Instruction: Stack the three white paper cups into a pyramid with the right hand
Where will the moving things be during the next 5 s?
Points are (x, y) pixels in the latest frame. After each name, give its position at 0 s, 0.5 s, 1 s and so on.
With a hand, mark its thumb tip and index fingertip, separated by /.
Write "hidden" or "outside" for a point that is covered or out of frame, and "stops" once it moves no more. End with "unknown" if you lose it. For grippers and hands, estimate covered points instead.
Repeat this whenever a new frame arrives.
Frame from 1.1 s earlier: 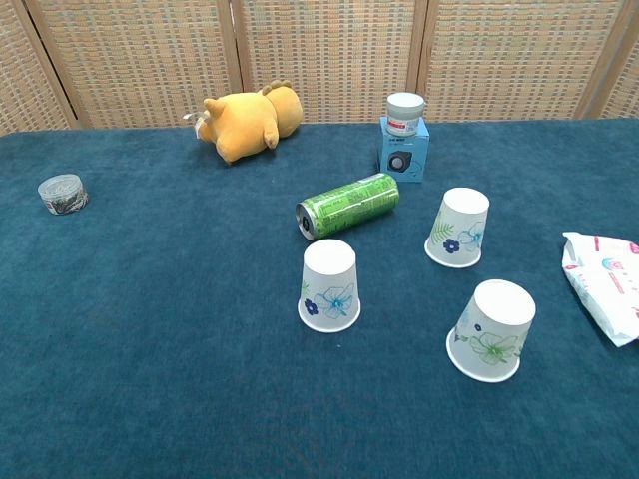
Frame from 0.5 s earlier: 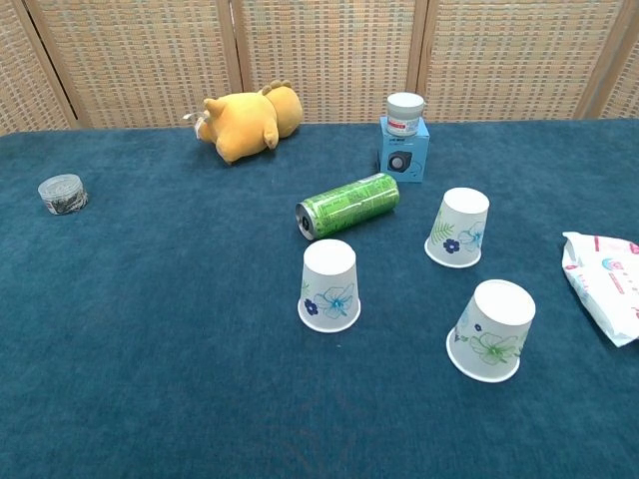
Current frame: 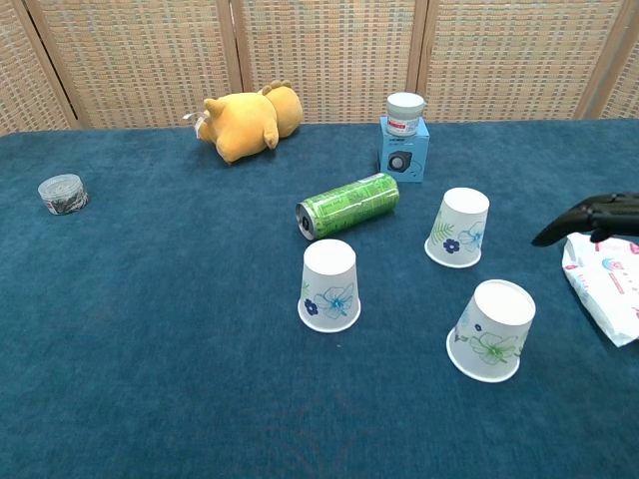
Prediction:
white paper cup with green flower: (490, 331) (490, 331) (491, 332) (476, 317) (443, 283) (414, 277) (391, 277) (384, 278) stops
right robot hand: (637, 351)/(532, 243) (555, 360)/(464, 264) (522, 343)/(472, 288) (500, 324)/(464, 274) (462, 290)/(429, 244) (428, 284)/(397, 239) (402, 283)/(372, 239) (404, 294)/(337, 214) (428, 222)/(361, 117) (476, 228)/(420, 142) (475, 232)/(436, 174)

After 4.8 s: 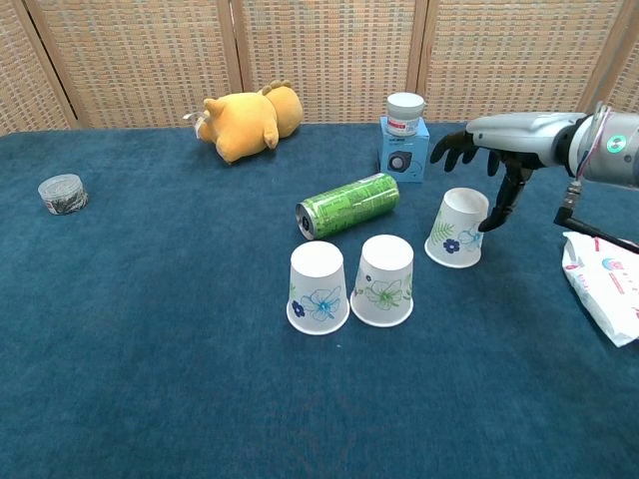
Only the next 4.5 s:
white paper cup with fern and blue flowers: (457, 229) (458, 232) (441, 211) (380, 196) (351, 214) (352, 219) (351, 228) (346, 229) stops
right robot hand: (478, 230)/(431, 162) (469, 237)/(446, 199) (450, 217)/(434, 177) (393, 204)/(368, 154) (362, 223)/(333, 172) (362, 228)/(333, 176) (363, 235)/(329, 182) (396, 206)/(332, 125) outside outside

